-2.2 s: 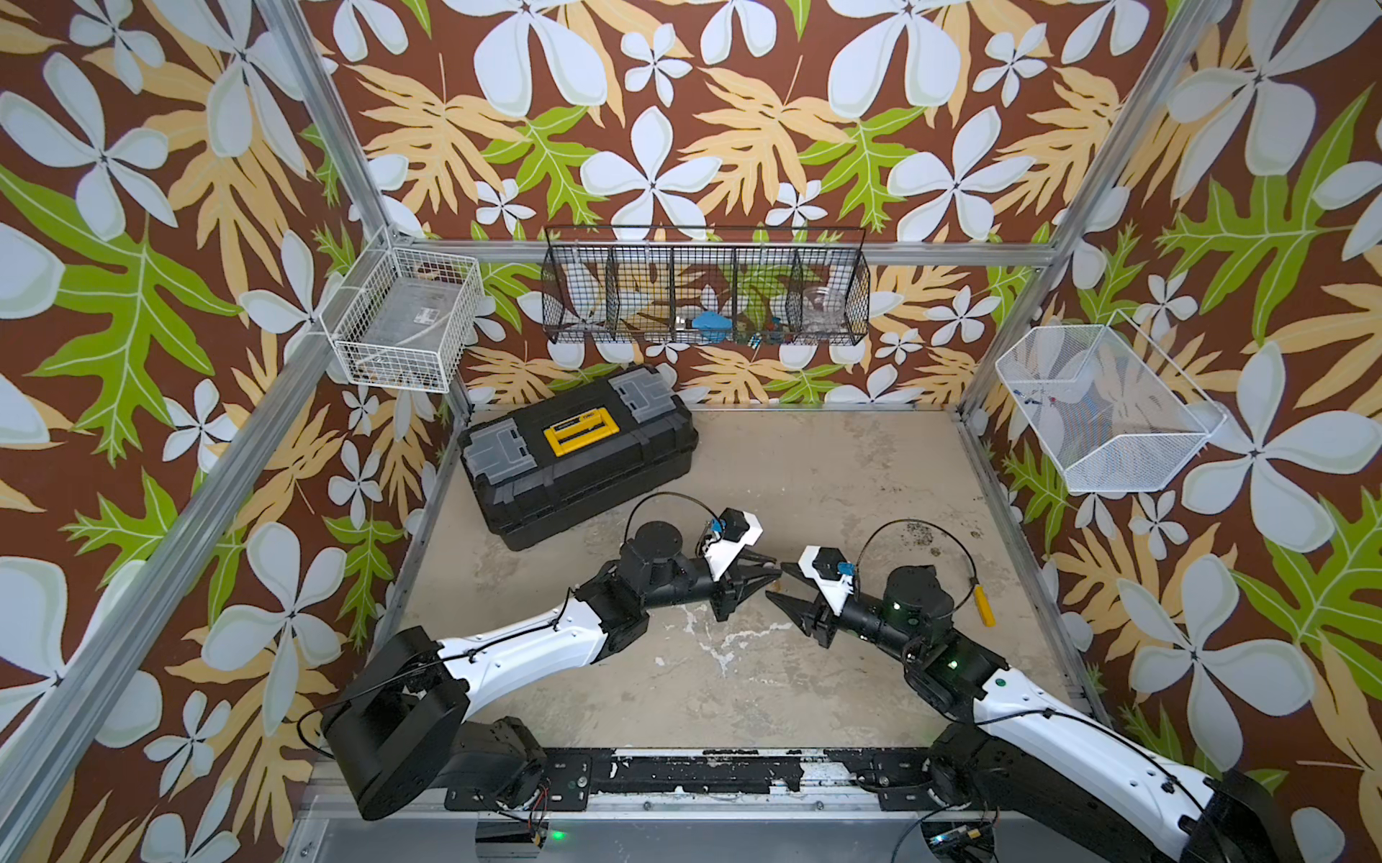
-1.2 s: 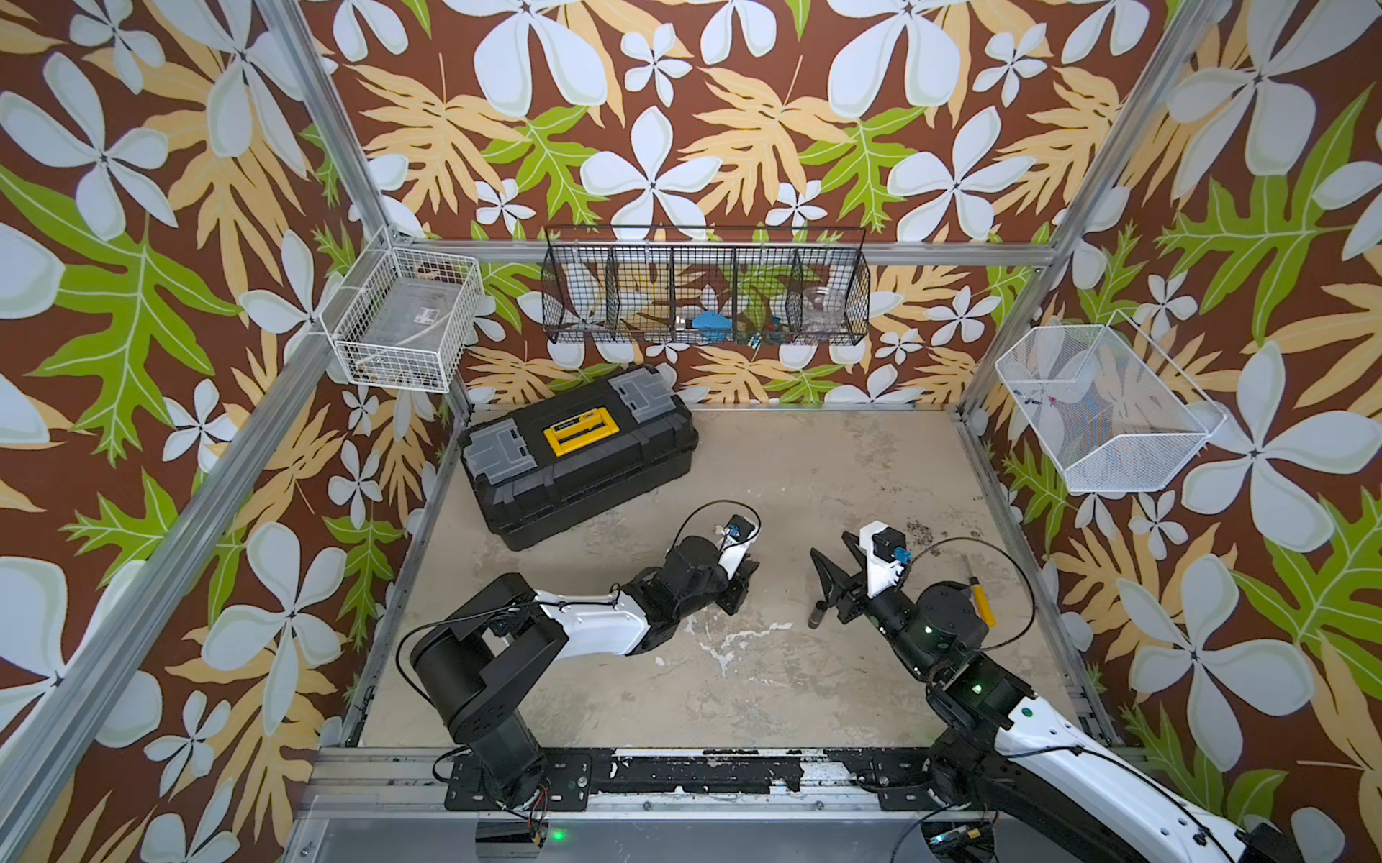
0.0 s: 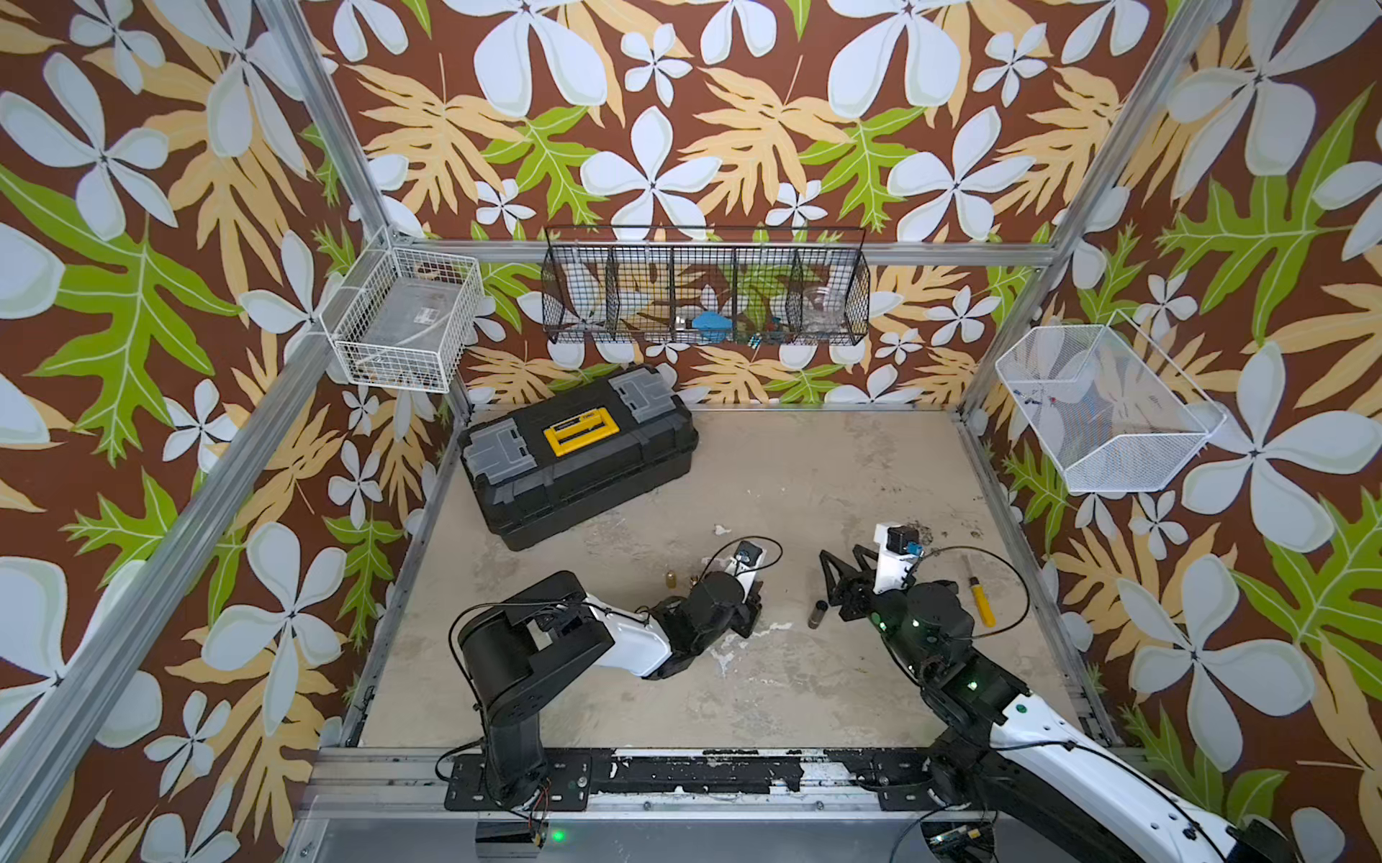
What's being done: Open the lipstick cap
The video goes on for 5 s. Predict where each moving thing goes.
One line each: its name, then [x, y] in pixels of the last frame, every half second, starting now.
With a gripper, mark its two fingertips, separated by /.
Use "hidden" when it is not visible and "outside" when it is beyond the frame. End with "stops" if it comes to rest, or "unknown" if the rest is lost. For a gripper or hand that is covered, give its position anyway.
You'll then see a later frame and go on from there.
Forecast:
black lipstick cap: [818, 611] [818, 611] [818, 611] [818, 611] [818, 611] hidden hidden [808, 592] [799, 569] [795, 576] [792, 578]
black lipstick body with red tip: [816, 617] [816, 617] [816, 617] [816, 617] [816, 617] [816, 617] [812, 616] [802, 596] [791, 571] [786, 579] [784, 583]
robot's left gripper: [752, 579]/[760, 584] [748, 580]/[761, 589] [747, 579]/[765, 591] [737, 568]/[764, 586] [717, 545]/[750, 566] [705, 547]/[738, 566] [704, 548]/[737, 567] [717, 552]/[748, 577] [758, 572]/[772, 613] [774, 572]/[784, 603] [776, 578]/[782, 595]
robot's right gripper: [823, 553]/[854, 549] [822, 555]/[853, 550] [821, 555]/[853, 550] [806, 557]/[836, 552] [805, 594]/[835, 590] [806, 606]/[828, 603] [811, 608]/[824, 606] [808, 588]/[817, 585] [797, 563]/[804, 559] [787, 578]/[793, 572] [785, 578]/[792, 573]

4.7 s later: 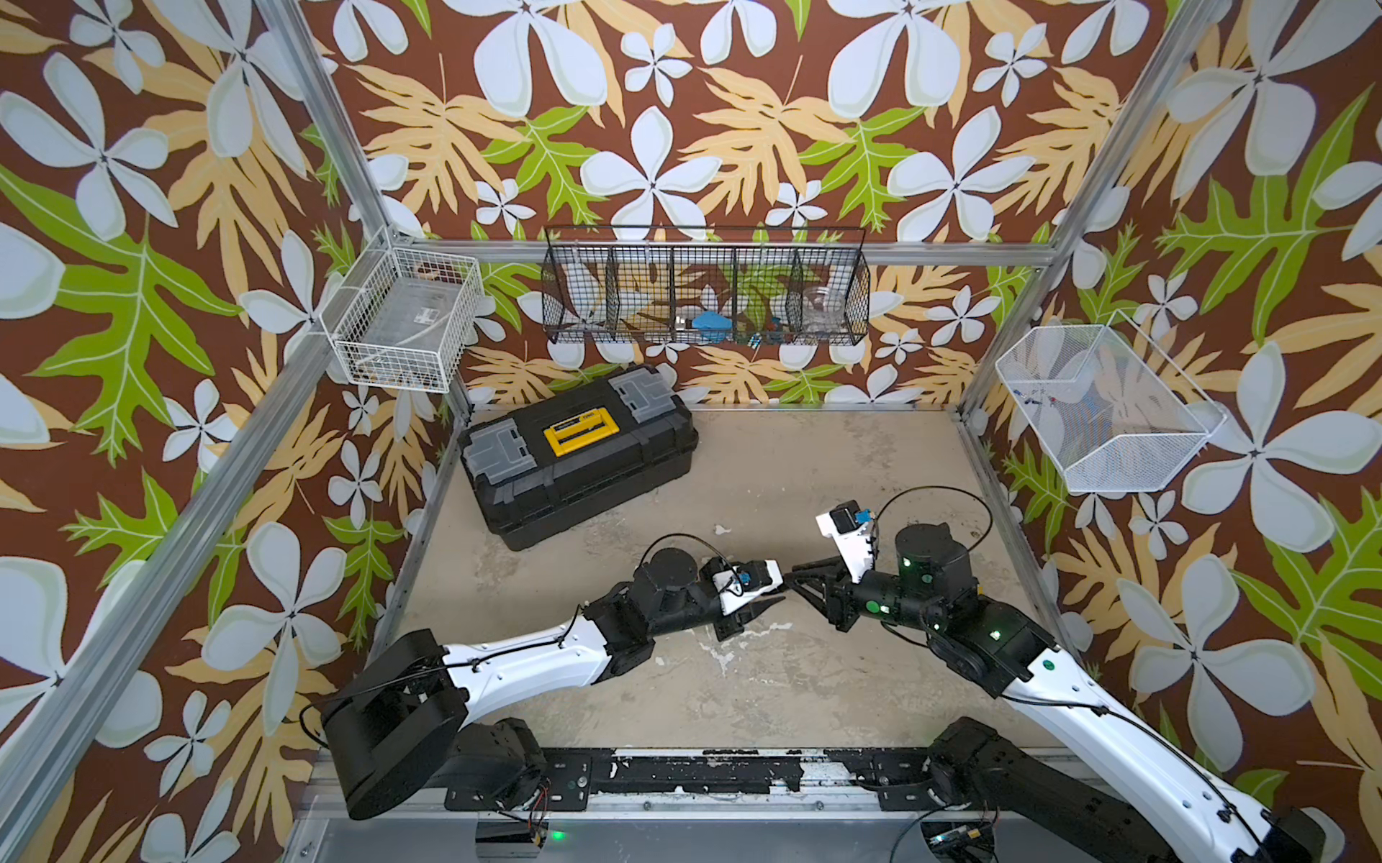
black lipstick cap: [792, 578] [792, 578] [791, 578] [806, 551] [800, 565] hidden hidden hidden [795, 585] stops
black lipstick body with red tip: [784, 583] [784, 583] [780, 584] [767, 590] [753, 585] stops
robot's left gripper: [775, 575]/[783, 597] [776, 581]/[780, 594] [773, 585]/[777, 599] [759, 593]/[764, 606] [746, 584]/[753, 597] stops
robot's right gripper: [786, 578]/[792, 573] [785, 579]/[791, 573] [787, 577]/[794, 571] [808, 544]/[816, 539] [800, 564]/[809, 561] [790, 579]/[799, 576] [790, 583]/[800, 580] [788, 585]/[801, 581] [789, 568]/[806, 563] [788, 557]/[805, 543] [766, 589]/[776, 562]

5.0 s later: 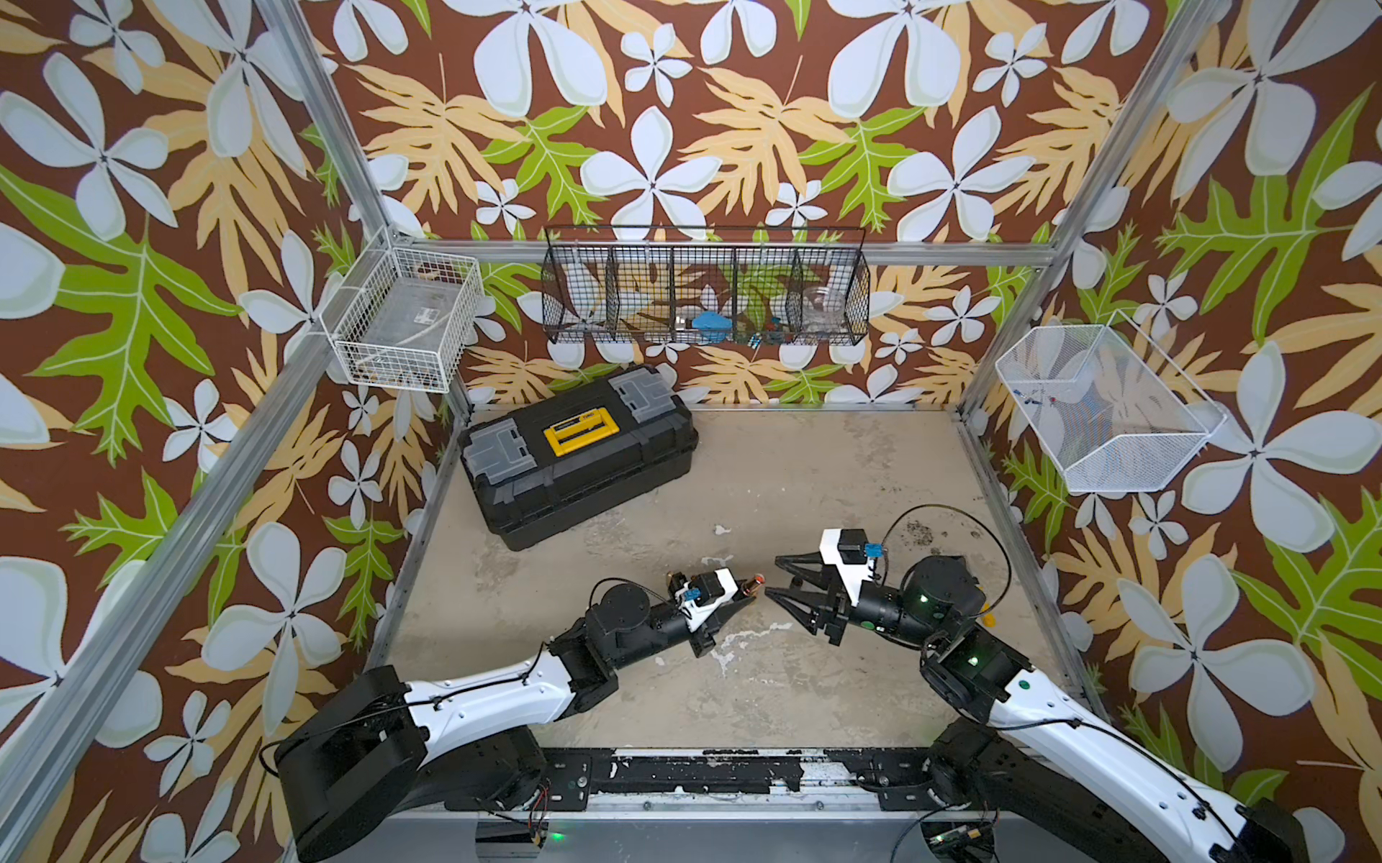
black lipstick body with red tip: [751, 587] [753, 587] [754, 587] [754, 587] [755, 594] [766, 602] [776, 618] [758, 628] [733, 633] [724, 636] hidden
robot's left gripper: [746, 584]/[753, 597] [748, 586]/[754, 599] [749, 587]/[755, 600] [750, 587]/[756, 600] [748, 581]/[761, 610] [734, 589]/[749, 625] [701, 573]/[724, 607] [689, 565]/[715, 596] [682, 562]/[709, 591] [640, 558]/[673, 574] [598, 559]/[636, 567]
robot's right gripper: [766, 589]/[776, 562] [752, 595]/[757, 575] [750, 590]/[753, 580] [751, 589]/[754, 580] [754, 590]/[757, 581] [763, 597]/[768, 588] [770, 613]/[776, 605] [770, 607]/[778, 600] [759, 617]/[770, 604] [725, 641]/[731, 619] [704, 638]/[707, 614]

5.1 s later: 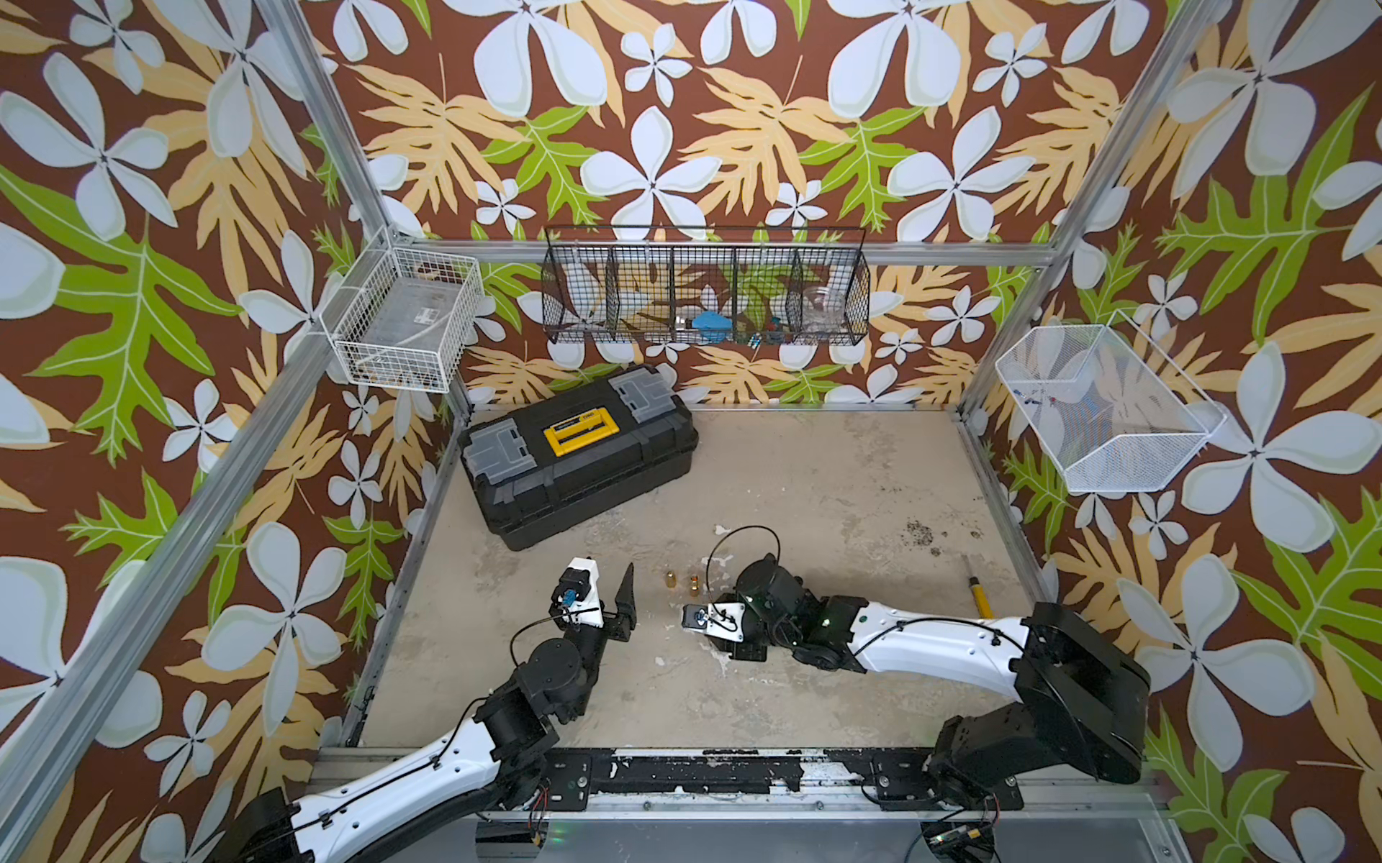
black lipstick body with red tip: hidden hidden hidden hidden hidden [771, 573] [770, 577] [764, 578] [763, 582] [768, 600] [770, 612]
robot's left gripper: [592, 560]/[632, 566] [585, 561]/[626, 566] [583, 561]/[624, 565] [585, 560]/[626, 566] [675, 571]/[707, 603] [755, 578]/[771, 627] [776, 586]/[781, 602] [763, 581]/[768, 594] [755, 584]/[760, 597] [746, 579]/[761, 616] [695, 556]/[724, 592]
robot's right gripper: [708, 635]/[710, 611] [717, 648]/[714, 627] [713, 645]/[711, 631] [714, 641]/[713, 632] [738, 587]/[742, 578] [760, 575]/[765, 565] [760, 580]/[764, 569] [751, 581]/[759, 562] [752, 588]/[756, 578] [759, 599]/[763, 590] [772, 609]/[778, 602]

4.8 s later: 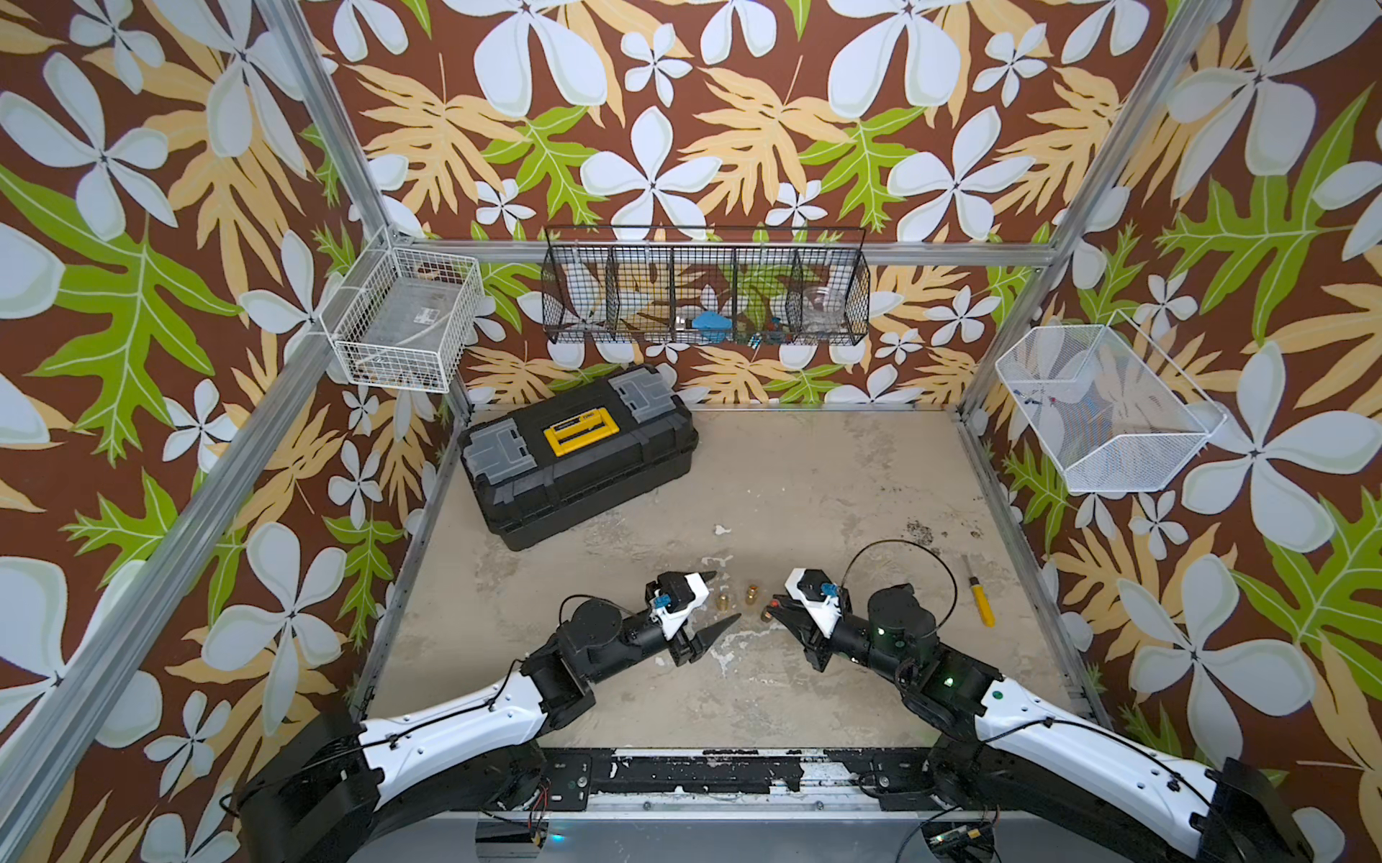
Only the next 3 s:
robot's left gripper: [716, 574]/[738, 613] [680, 549]/[712, 581] [670, 546]/[703, 576] [668, 545]/[702, 575] [667, 545]/[701, 574] [625, 508]/[684, 530] [516, 537]/[571, 530]
robot's right gripper: [769, 608]/[773, 600] [769, 613]/[775, 606] [759, 614]/[765, 607] [763, 616]/[770, 609] [761, 617]/[773, 604] [800, 545]/[841, 527] [880, 527]/[921, 525]

